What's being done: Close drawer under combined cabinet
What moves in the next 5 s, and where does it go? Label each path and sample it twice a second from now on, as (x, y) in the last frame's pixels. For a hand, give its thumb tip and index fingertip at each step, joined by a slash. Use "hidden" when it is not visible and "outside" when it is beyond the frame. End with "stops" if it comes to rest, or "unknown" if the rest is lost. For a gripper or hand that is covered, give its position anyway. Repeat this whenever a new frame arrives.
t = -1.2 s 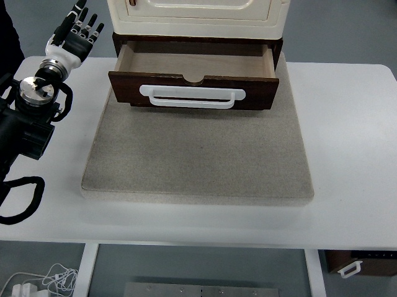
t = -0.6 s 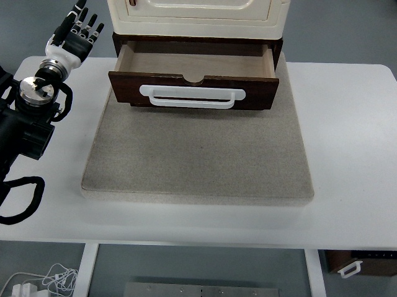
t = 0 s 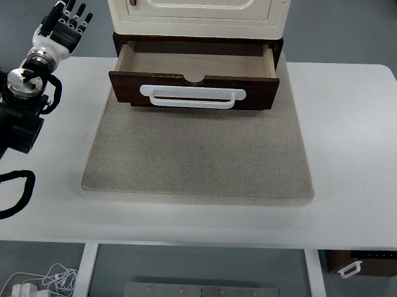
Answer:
black and white robot hand: (61, 3)/(67, 0) outside outside outside outside outside outside (191, 185)/(230, 151) (189, 172)/(221, 141) (190, 161)/(220, 131) (189, 150)/(216, 119)

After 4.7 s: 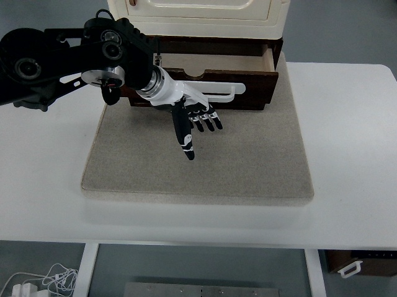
dark wooden drawer with white handle: (195, 74) (195, 68) (196, 63) stops
black and white robot hand: (192, 158)/(221, 128) (187, 145)/(213, 114) (184, 128)/(205, 96) (179, 121)/(200, 90) (194, 116)/(219, 83) (210, 111)/(238, 76) outside outside outside outside outside

